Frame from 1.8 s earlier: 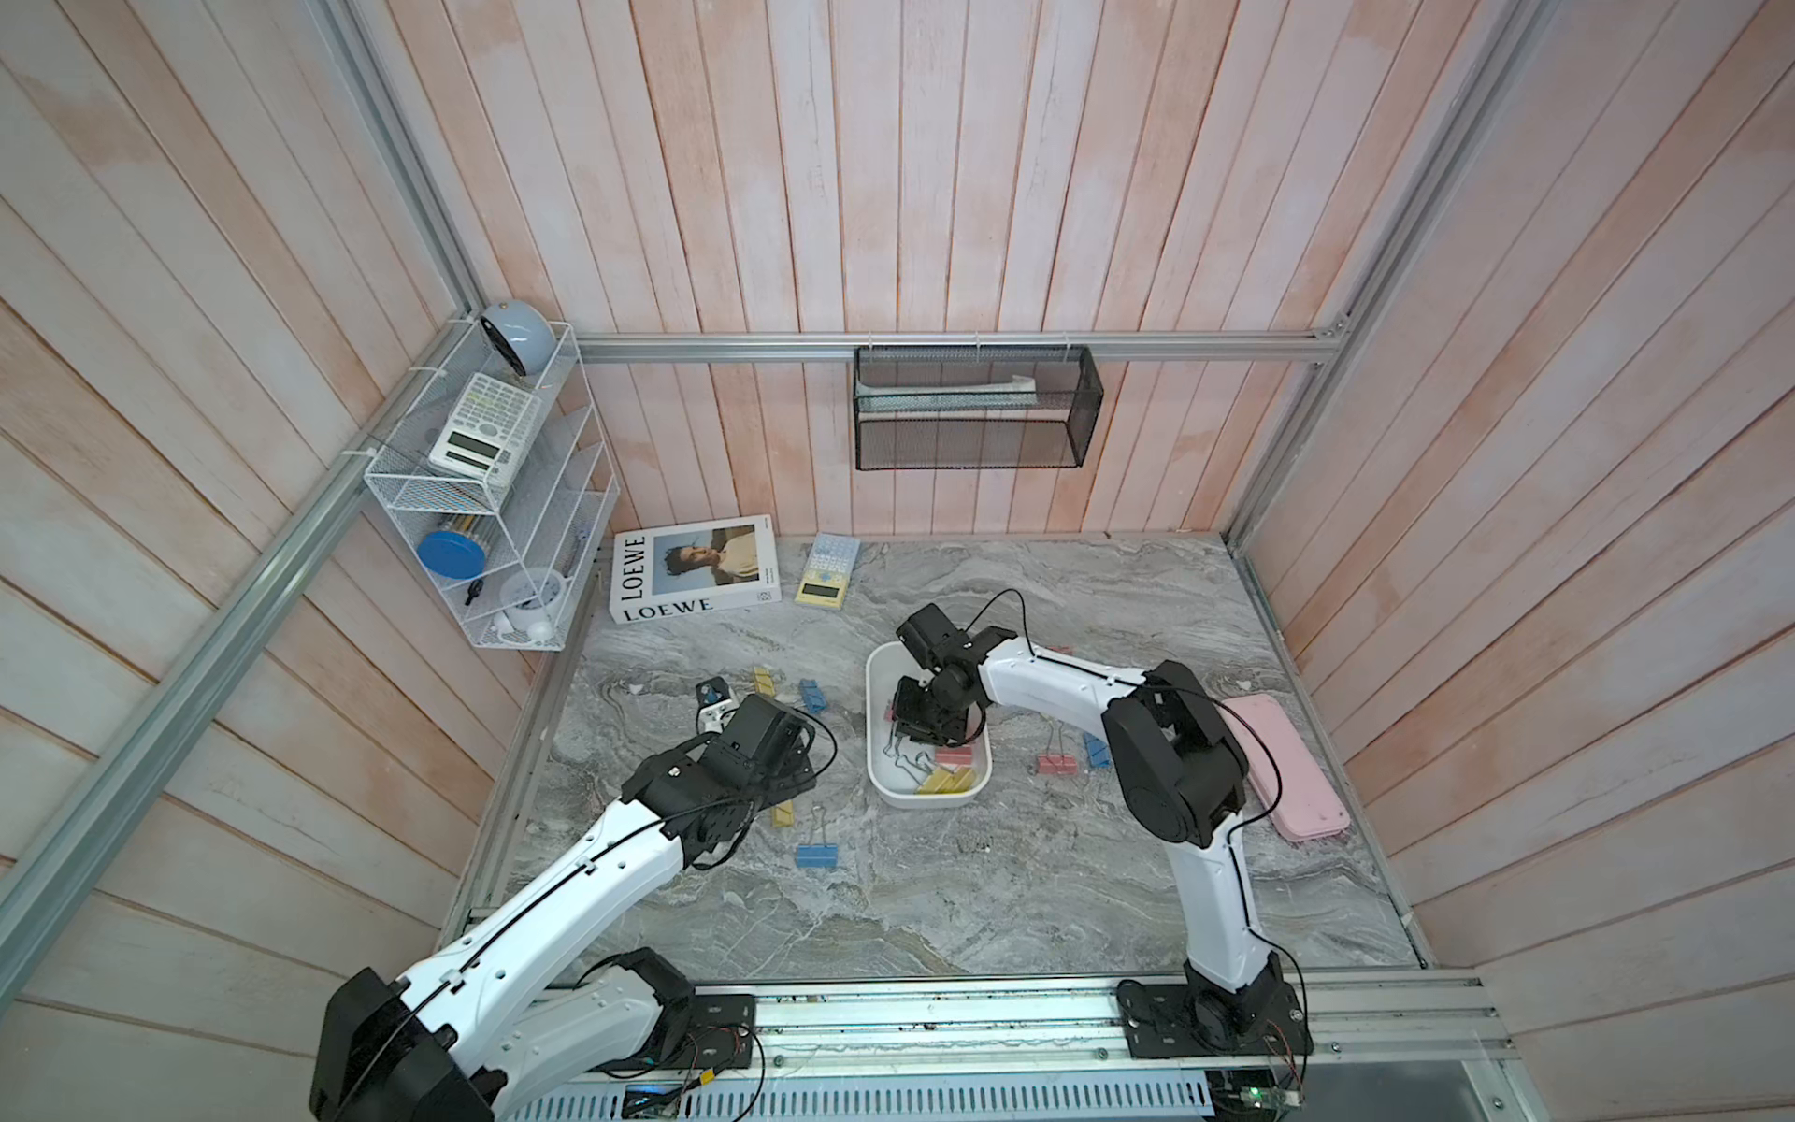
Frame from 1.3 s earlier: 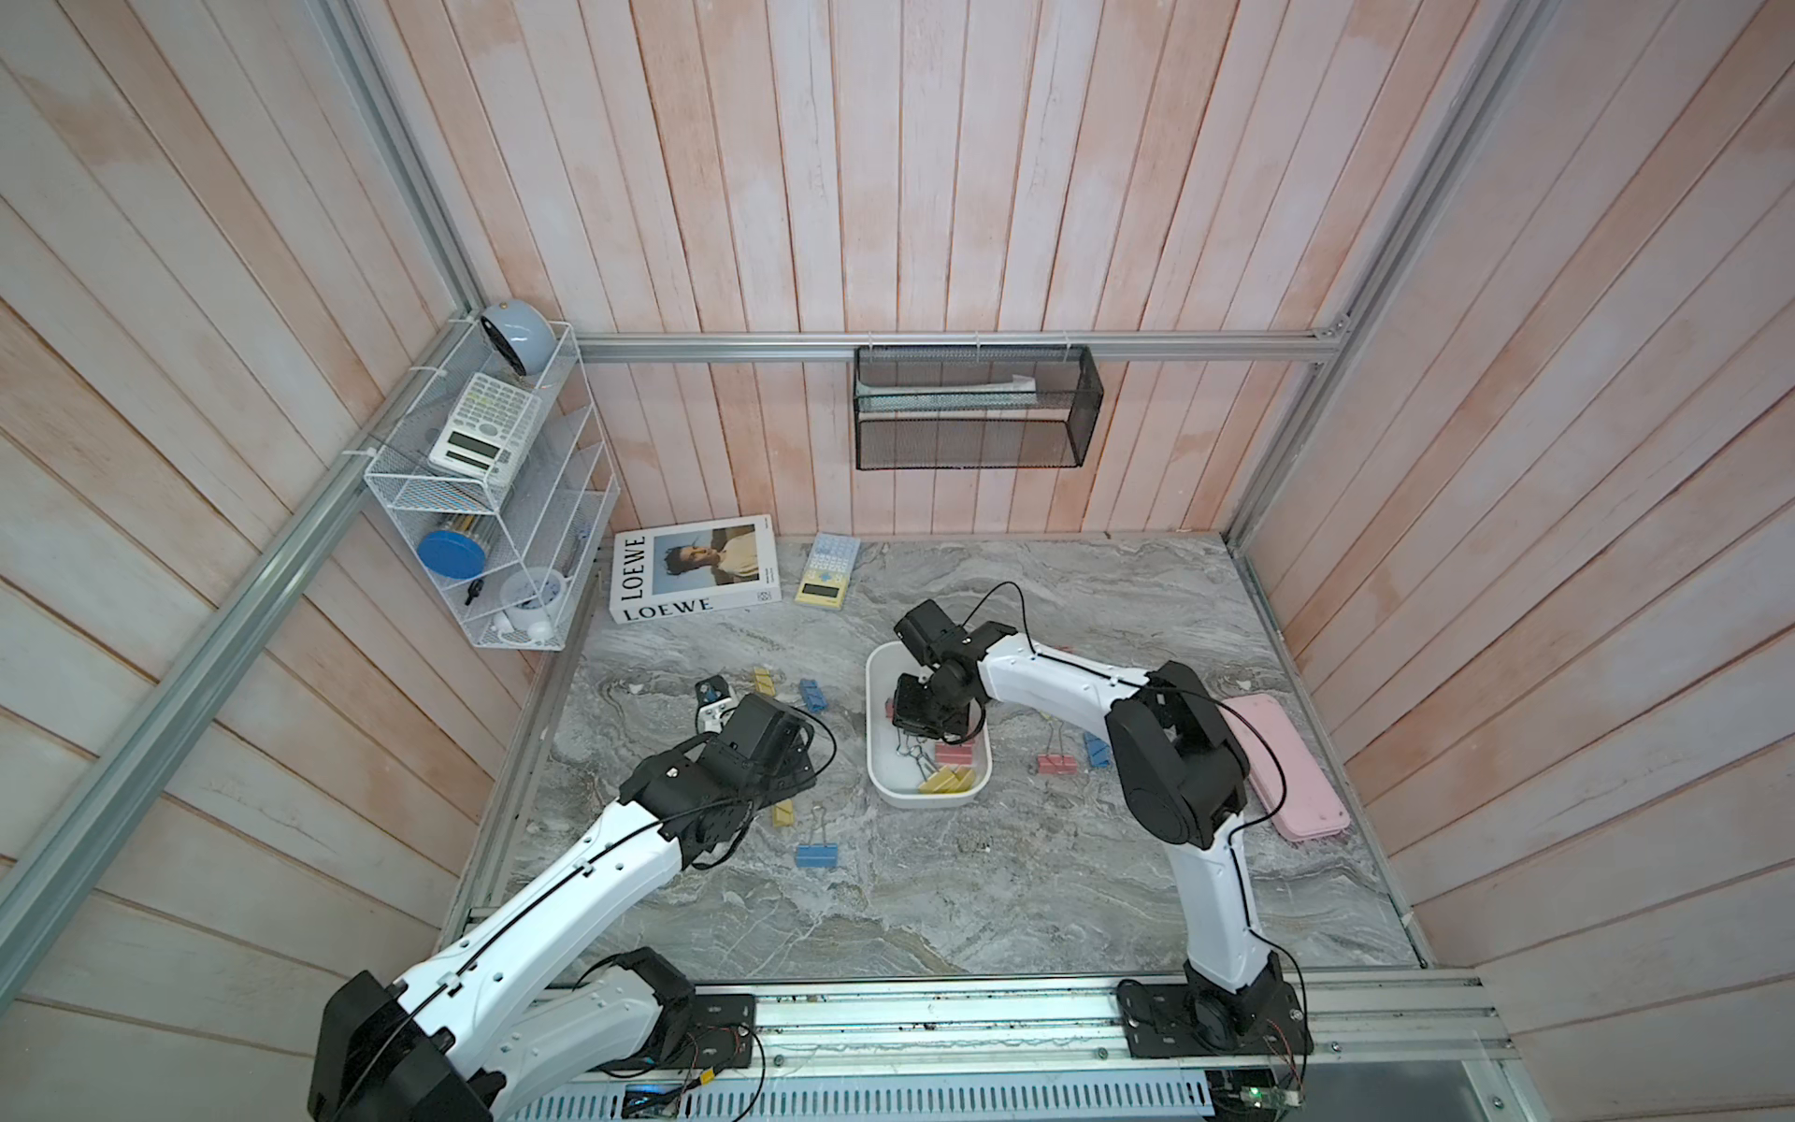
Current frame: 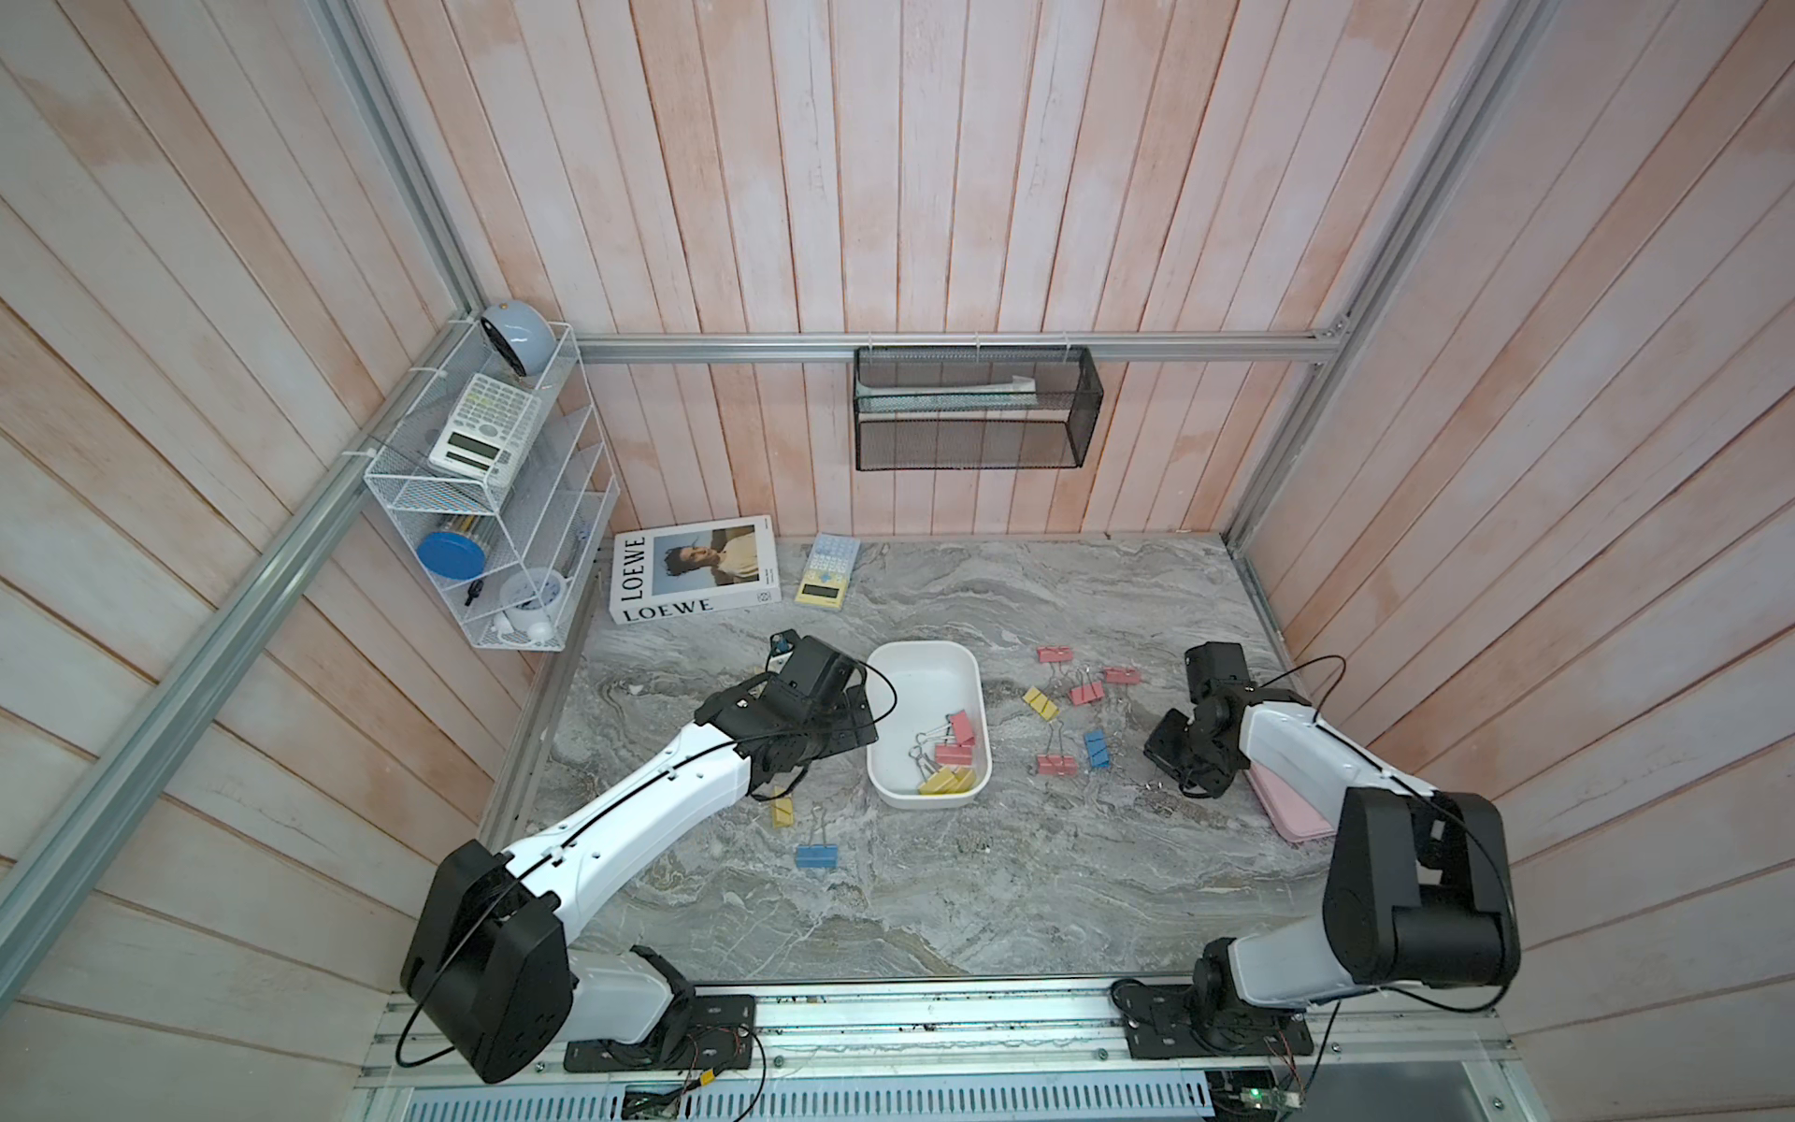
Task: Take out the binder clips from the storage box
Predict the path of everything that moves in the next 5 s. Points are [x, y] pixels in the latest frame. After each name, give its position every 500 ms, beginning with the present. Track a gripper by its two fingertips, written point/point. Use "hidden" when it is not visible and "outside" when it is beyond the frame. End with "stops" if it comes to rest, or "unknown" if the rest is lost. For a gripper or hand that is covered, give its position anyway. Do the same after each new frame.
pink binder clip: [956, 729] [956, 729] [956, 729] [956, 729] [956, 730] [954, 731] [935, 711] [889, 665] hidden hidden [822, 741]
robot's left gripper: [793, 738]/[863, 717] [839, 736]/[905, 723] [907, 721]/[940, 721] [913, 723]/[938, 729] [920, 726]/[942, 734] [939, 733]/[946, 737] [927, 714]/[930, 715] [831, 701]/[833, 701] [814, 750]/[817, 749] [808, 755]/[826, 750] [756, 725]/[820, 699]
robot's right gripper: [1167, 769]/[1169, 770] [1145, 745]/[1179, 768] [1096, 701]/[1154, 737] [1069, 709]/[1126, 739] [1069, 712]/[1126, 743] [1068, 712]/[1125, 744] [1053, 712]/[1110, 742] [991, 699]/[1049, 719] [949, 708]/[1009, 720] [925, 729]/[979, 734] [930, 729]/[960, 731]

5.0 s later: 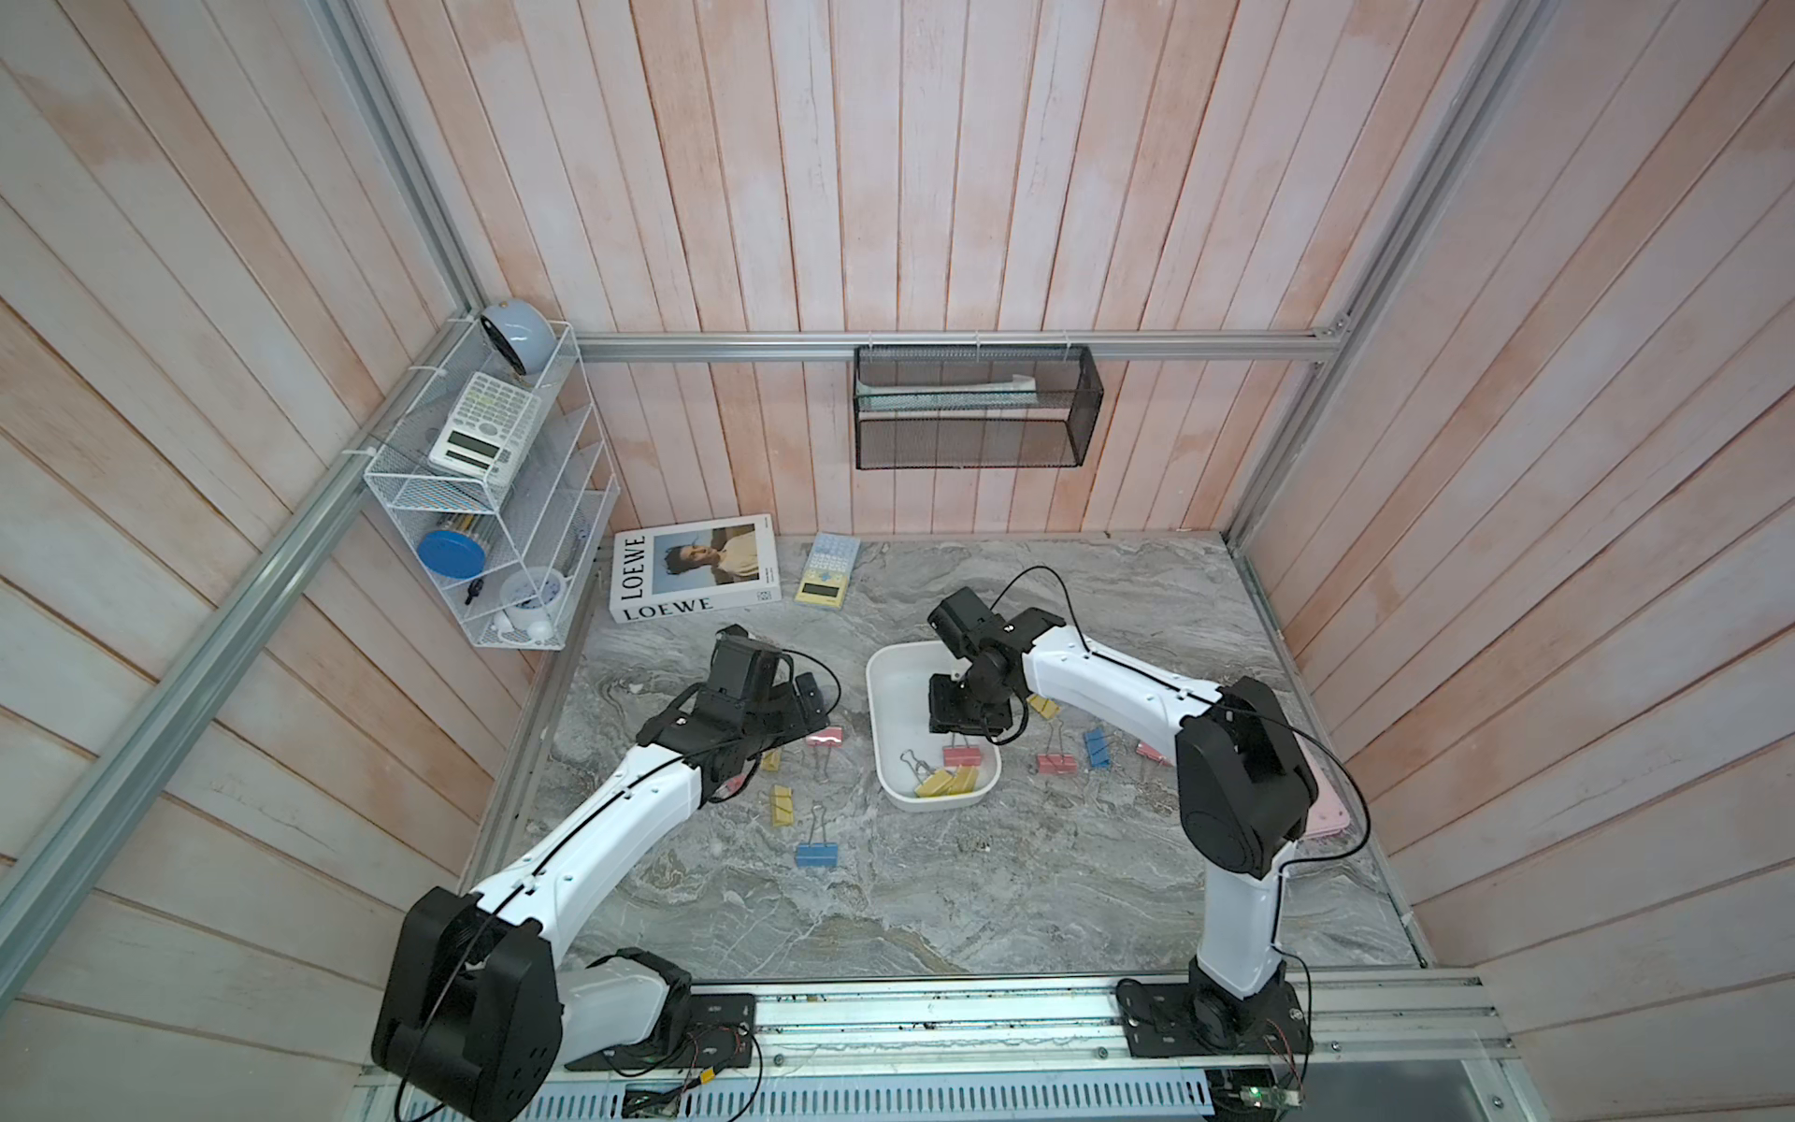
pink binder clip: [959, 752] [959, 752] [959, 752] [959, 751] [958, 750] [956, 749] [1024, 676] [1020, 660] [1010, 673] hidden hidden
robot's right gripper: [930, 729]/[960, 731] [937, 730]/[961, 730] [935, 733]/[954, 733] [937, 735]/[955, 735] [940, 739]/[956, 739] [944, 733]/[946, 733] [1012, 645]/[1015, 645] [1007, 644]/[1009, 645] [997, 652]/[1027, 655] [980, 717]/[1012, 717] [981, 743]/[986, 743]

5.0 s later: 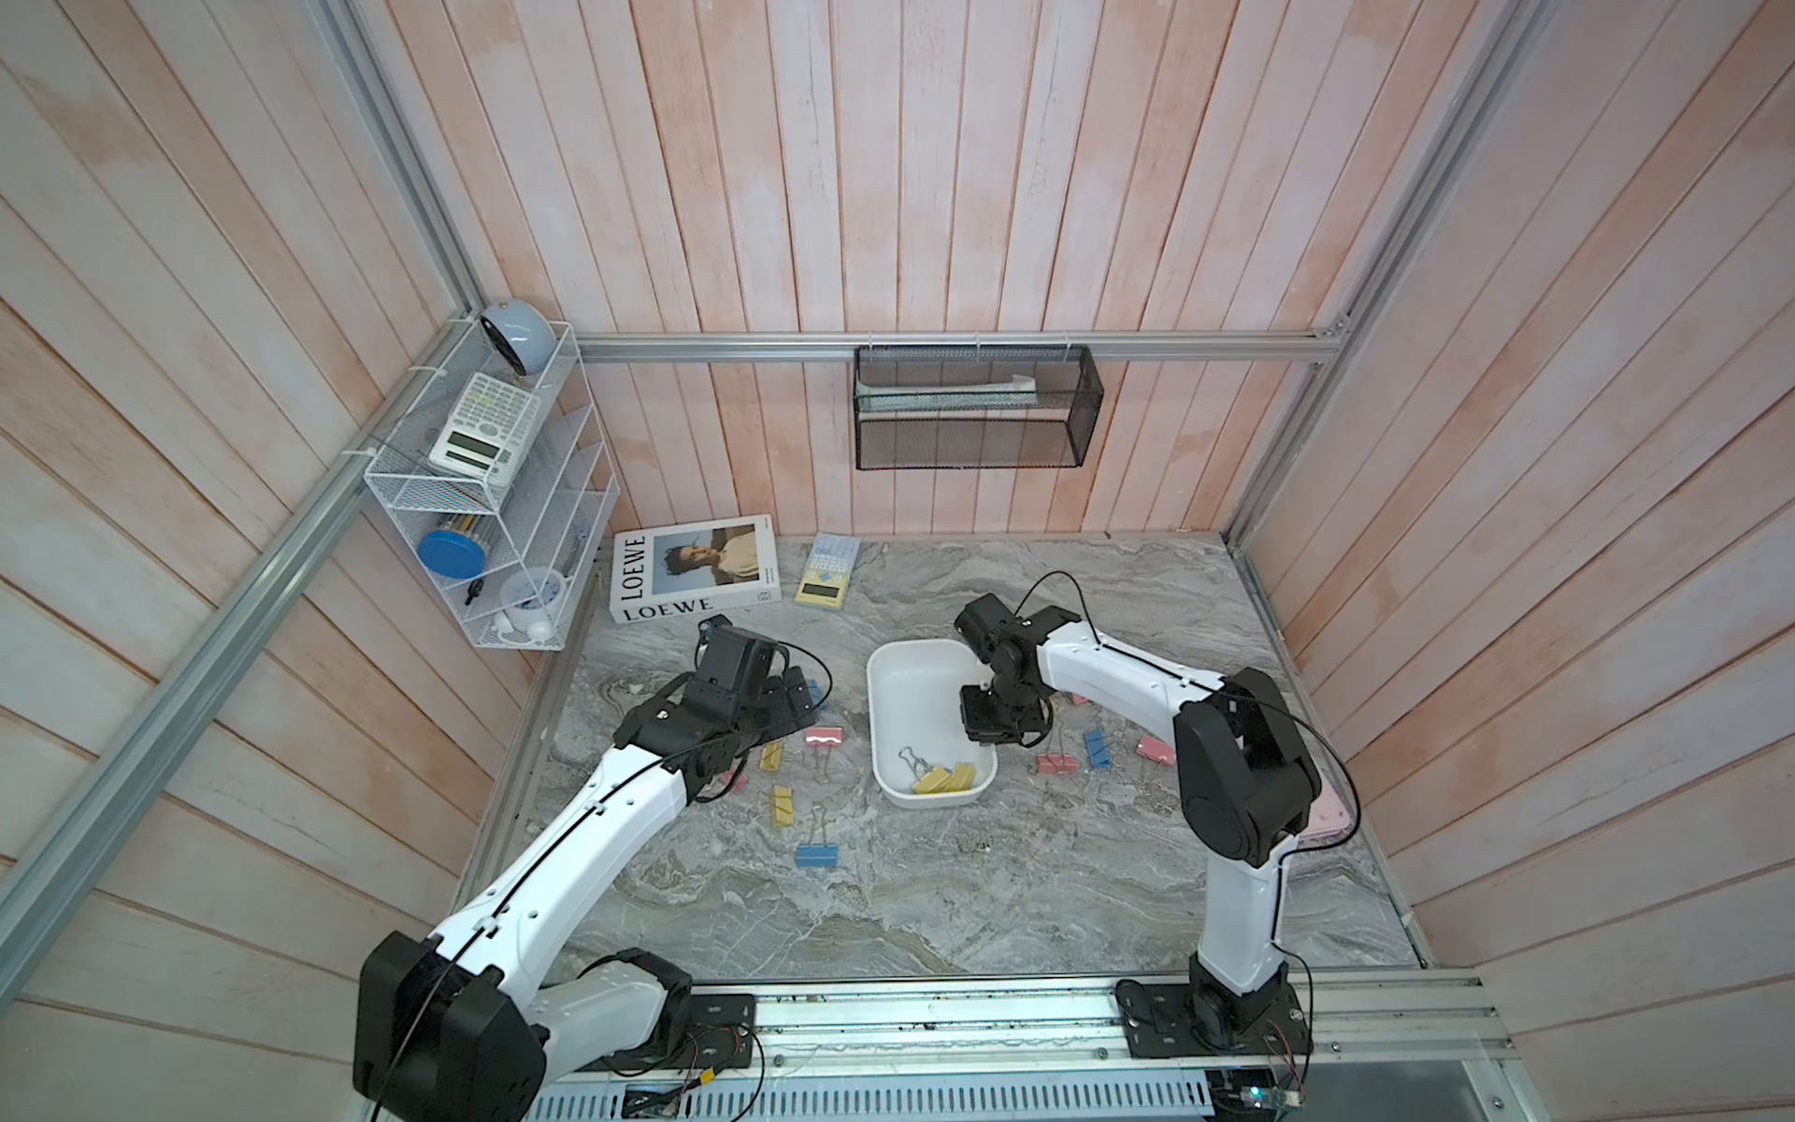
white storage box: [931, 721] [940, 749] [970, 811] [959, 782] [933, 730] [920, 710] stops
yellow binder clip: [956, 777] [979, 794] [976, 847] [990, 806] [949, 753] [934, 735] [934, 735] [934, 735] [953, 732] [985, 728] [1017, 724]
yellow binder clip: [926, 774] [948, 797] [945, 822] [940, 762] [920, 705] [909, 684] stops
robot's right gripper: [981, 743]/[986, 743] [999, 757]/[1004, 756] [1032, 808]/[1038, 807] [1027, 792]/[1033, 791] [981, 735]/[987, 735] [957, 722]/[988, 721] [931, 692]/[949, 689] [928, 725]/[943, 722] [933, 726]/[934, 725] [966, 683]/[968, 683] [1029, 708]/[1030, 708]

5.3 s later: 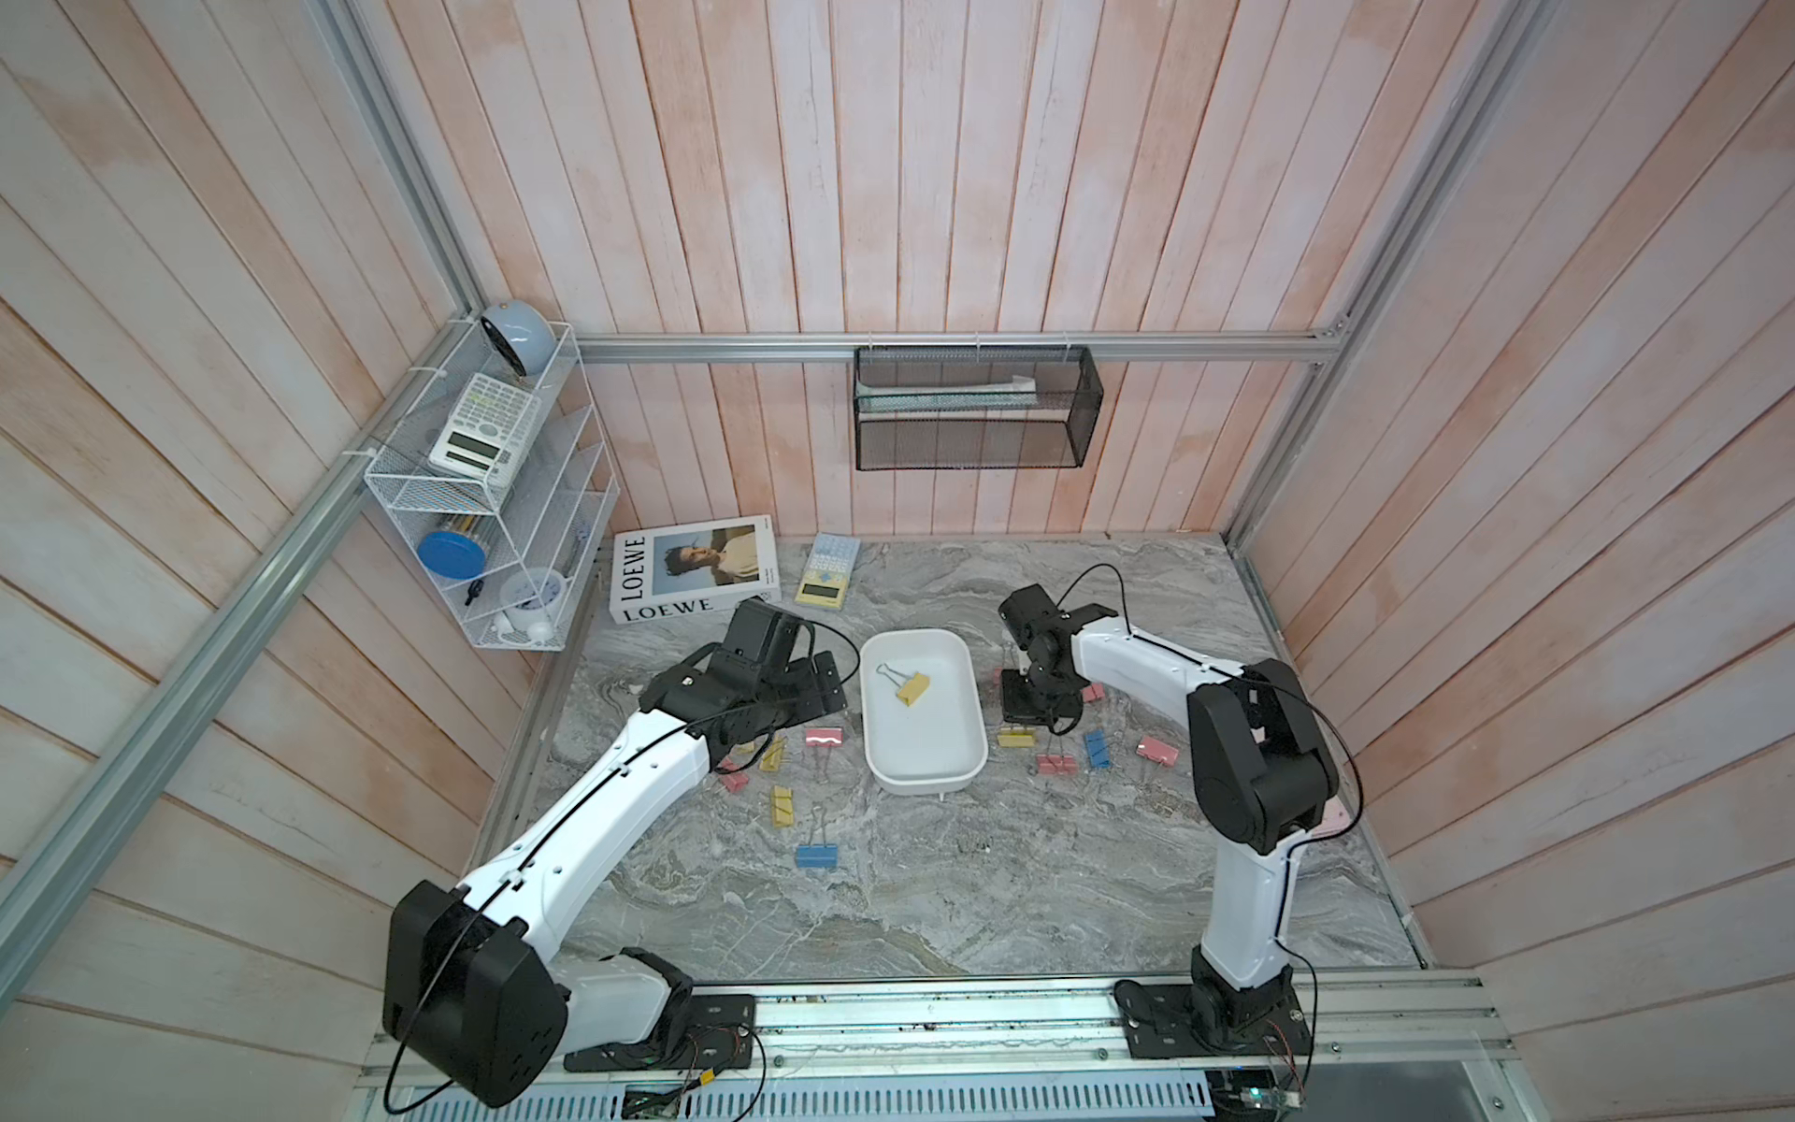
robot's left gripper: [773, 707]/[839, 684] [853, 665]/[879, 653] [888, 657]/[895, 651] [891, 666]/[897, 661] [889, 674]/[896, 668] [887, 679]/[895, 672] [880, 687]/[889, 680] [883, 682]/[891, 677] [889, 675]/[895, 670] [883, 688]/[892, 681] [884, 695]/[893, 688]
robot's right gripper: [1023, 720]/[1024, 720] [1012, 701]/[1058, 702] [1034, 694]/[1103, 696] [1055, 698]/[1127, 701] stops

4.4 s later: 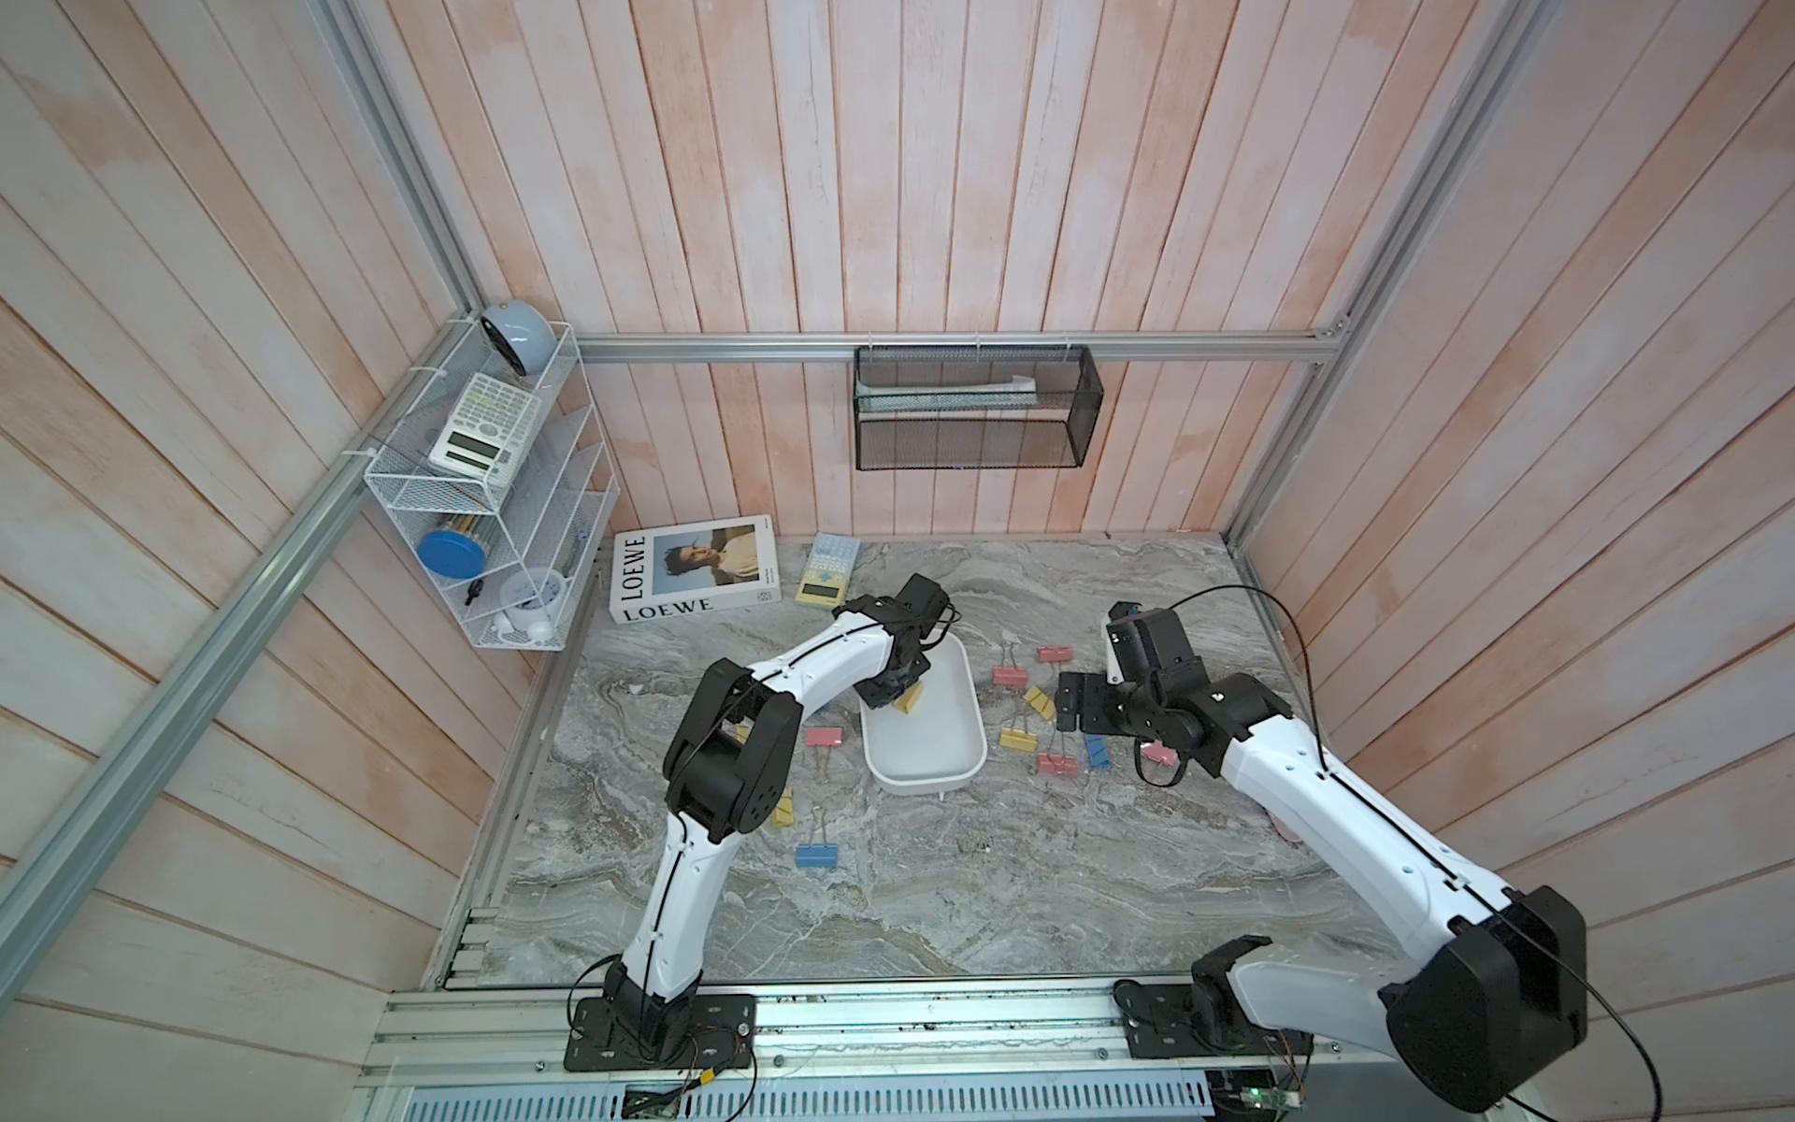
yellow binder clip: [906, 696] [891, 686] [876, 677] [861, 668] [783, 772] [721, 858] stops
robot's left gripper: [883, 688]/[892, 681] [883, 695]/[893, 688] [887, 688]/[889, 686] [837, 659]/[839, 657] [696, 795]/[698, 792] [695, 869]/[703, 858] [641, 806]/[695, 745] [590, 748]/[654, 706] [626, 699]/[693, 675] stops
robot's right gripper: [1057, 698]/[1128, 703] [1057, 698]/[1128, 703] [1057, 698]/[1128, 703] [1048, 697]/[1117, 703] [1047, 695]/[1117, 702] [1074, 702]/[1147, 711] [1132, 704]/[1211, 714] [1131, 708]/[1203, 715] [1131, 688]/[1201, 694] stops

